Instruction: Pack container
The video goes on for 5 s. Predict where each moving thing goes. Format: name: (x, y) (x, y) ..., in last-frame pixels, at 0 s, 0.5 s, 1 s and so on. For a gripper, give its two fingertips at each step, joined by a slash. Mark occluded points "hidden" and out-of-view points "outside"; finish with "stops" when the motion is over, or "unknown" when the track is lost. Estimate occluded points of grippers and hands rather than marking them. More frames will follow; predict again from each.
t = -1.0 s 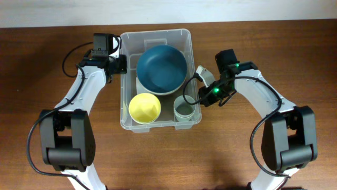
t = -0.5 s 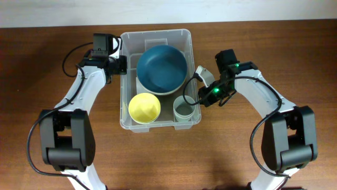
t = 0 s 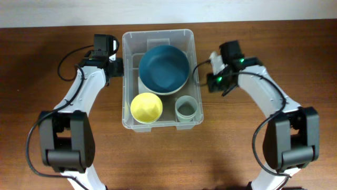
robot's left gripper: (106, 68)/(119, 67) (69, 63)/(96, 52) (73, 80)/(100, 69) (71, 102)/(106, 102) (75, 130)/(109, 131) stops
robot's right gripper: (212, 84)/(212, 84) (226, 44)/(253, 47) (238, 45)/(268, 49) (252, 71)/(284, 82) (248, 124)/(278, 133) (247, 126)/(277, 135) (246, 121)/(275, 128) (245, 113)/(275, 113) (246, 111)/(276, 111) (240, 116)/(269, 115) (240, 116)/(269, 115)

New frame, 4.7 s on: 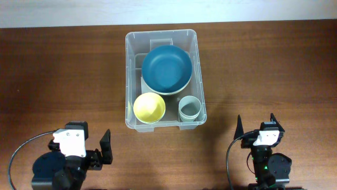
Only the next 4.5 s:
robot's left gripper: (75, 130)/(109, 131) (75, 130)/(109, 131) (81, 139)/(113, 139) (83, 119)/(113, 119) (87, 119)/(117, 121) stops

